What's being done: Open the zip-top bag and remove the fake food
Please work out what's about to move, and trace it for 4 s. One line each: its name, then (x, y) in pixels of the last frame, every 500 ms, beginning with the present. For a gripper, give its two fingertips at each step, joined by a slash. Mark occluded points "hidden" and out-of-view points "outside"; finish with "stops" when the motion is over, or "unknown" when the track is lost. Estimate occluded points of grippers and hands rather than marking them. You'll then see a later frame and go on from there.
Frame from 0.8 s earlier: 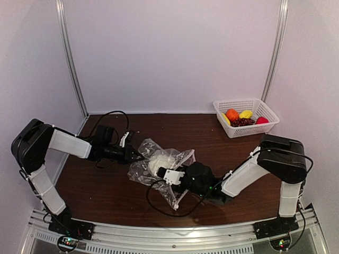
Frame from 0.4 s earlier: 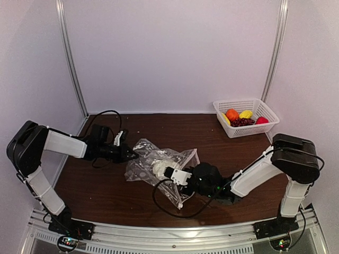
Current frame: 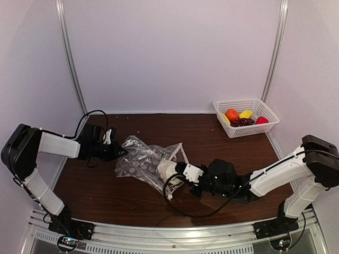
clear zip-top bag: (152, 164) (151, 157) (155, 164) (155, 164) (155, 164) (156, 165) (164, 171) (167, 173) (167, 173)
white fake cauliflower: (170, 171) (183, 151) (192, 127) (234, 100) (248, 107) (253, 115) hidden hidden (253, 116)
robot's left gripper: (127, 153)/(127, 153) (125, 154)/(125, 154) (125, 154)/(125, 154) (125, 154)/(126, 154) (125, 154)/(125, 154) (127, 154)/(127, 154) (139, 153)/(142, 153) (123, 141)/(138, 142) (99, 151)/(117, 151)
robot's right gripper: (178, 177)/(180, 174) (196, 158)/(197, 156) (203, 129)/(204, 129) (243, 97)/(244, 97) (253, 108)/(253, 108) (251, 109)/(261, 112) (238, 101)/(255, 105) (220, 113)/(237, 112) (229, 147)/(245, 142)

